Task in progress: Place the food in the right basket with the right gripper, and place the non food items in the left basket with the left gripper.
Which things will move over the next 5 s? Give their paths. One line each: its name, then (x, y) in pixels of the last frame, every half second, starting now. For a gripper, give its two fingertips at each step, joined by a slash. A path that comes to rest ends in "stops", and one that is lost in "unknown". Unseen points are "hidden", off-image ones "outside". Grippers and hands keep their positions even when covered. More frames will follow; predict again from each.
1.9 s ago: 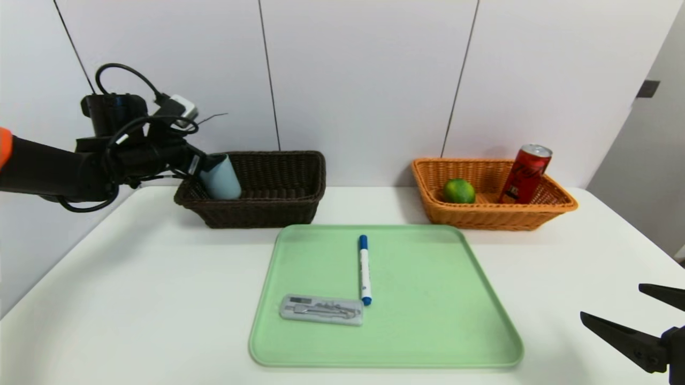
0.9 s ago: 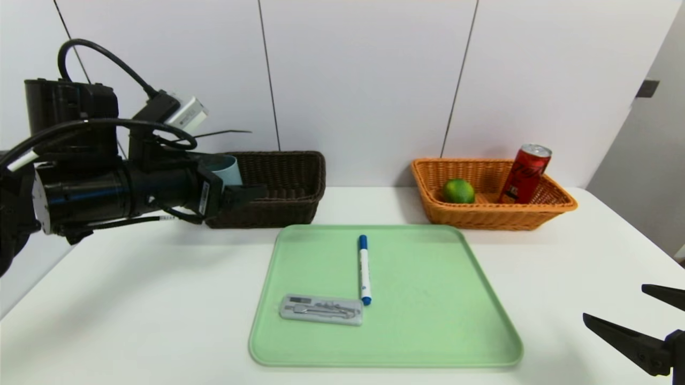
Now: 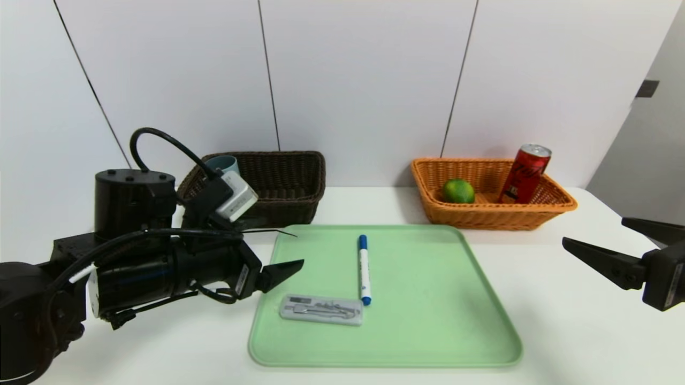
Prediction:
clear plastic compass case: (322, 310) (322, 310) (322, 310) (322, 310) (322, 310) (322, 310) (322, 310) (323, 313) (317, 295) (307, 258) (296, 221)
robot's left gripper: (263, 222)/(300, 259) (288, 245)/(313, 299) (302, 251)/(309, 315) (320, 269)/(321, 333) (321, 282)/(321, 347) (323, 296)/(326, 359) (326, 301)/(334, 361) (324, 308)/(329, 345) (325, 309)/(328, 336) (323, 280)/(327, 298) (308, 225)/(315, 239)
robot's right gripper: (576, 248)/(635, 228) (558, 246)/(612, 228) (553, 258)/(601, 236) (556, 260)/(600, 238) (553, 263)/(595, 239) (553, 265)/(594, 242) (552, 269)/(593, 245) (550, 271)/(591, 247) (549, 273)/(590, 249) (547, 275)/(587, 251) (545, 280)/(586, 256)

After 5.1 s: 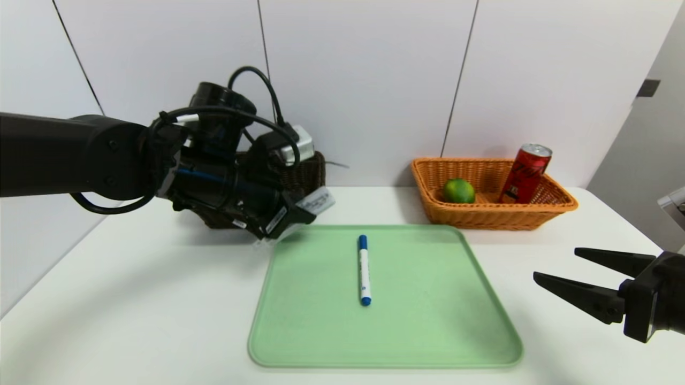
clear plastic compass case: (294, 216) (271, 148) (260, 157) (257, 163) hidden hidden hidden hidden hidden hidden hidden
robot's left gripper: (306, 212)/(314, 225) (269, 128)/(281, 135) (261, 144)/(272, 150) (261, 149)/(271, 155) (252, 151)/(270, 162) (254, 137)/(280, 153) (291, 128)/(329, 142) (289, 192)/(337, 204) (308, 234)/(358, 250) (323, 234)/(371, 250) (328, 239)/(374, 256)
robot's right gripper: (545, 281)/(585, 256) (543, 289)/(583, 264) (542, 299)/(582, 270) (542, 304)/(582, 274) (542, 304)/(582, 274) (542, 305)/(582, 274) (543, 307)/(582, 276) (544, 305)/(585, 274) (549, 279)/(592, 253) (550, 246)/(597, 226) (547, 253)/(594, 235)

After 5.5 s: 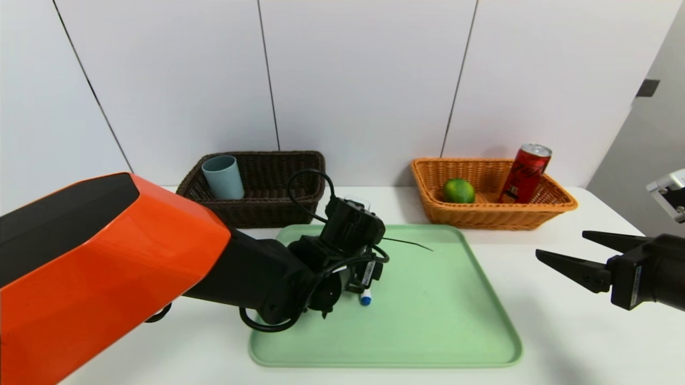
blue and white marker: (365, 269) (356, 269) hidden (283, 180) (266, 128) (270, 141) (277, 163) (287, 202) stops
robot's left gripper: (329, 244)/(375, 261) (337, 249)/(365, 260) (343, 251)/(347, 253) (311, 201)/(315, 202) (263, 101)/(267, 102) (280, 130)/(284, 131) (286, 151)/(289, 152) (276, 153)/(299, 160) (252, 128)/(289, 138) (113, 126)/(174, 134) (15, 219)/(99, 222)
robot's right gripper: (547, 257)/(593, 239) (547, 257)/(593, 239) (546, 261)/(592, 242) (545, 262)/(590, 244) (543, 273)/(588, 254) (544, 274)/(589, 255) (543, 274)/(589, 255) (544, 273)/(589, 254) (547, 256)/(593, 238) (583, 229)/(635, 210) (665, 319)/outside

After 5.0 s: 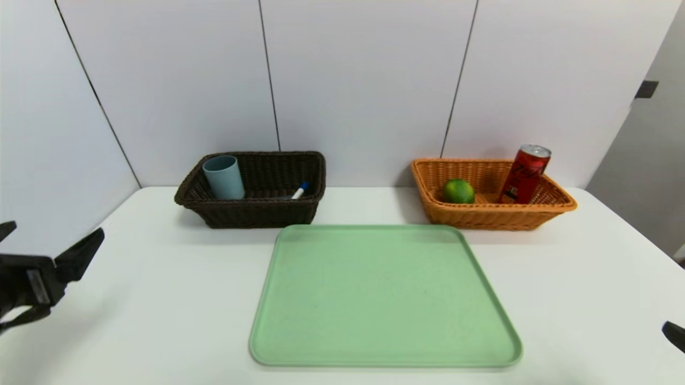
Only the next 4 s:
robot's left gripper: (15, 219)/(99, 222) outside/(52, 302) outside/(25, 362) outside outside/(2, 384) outside outside stops
robot's right gripper: (665, 319)/outside outside outside outside outside outside outside outside outside

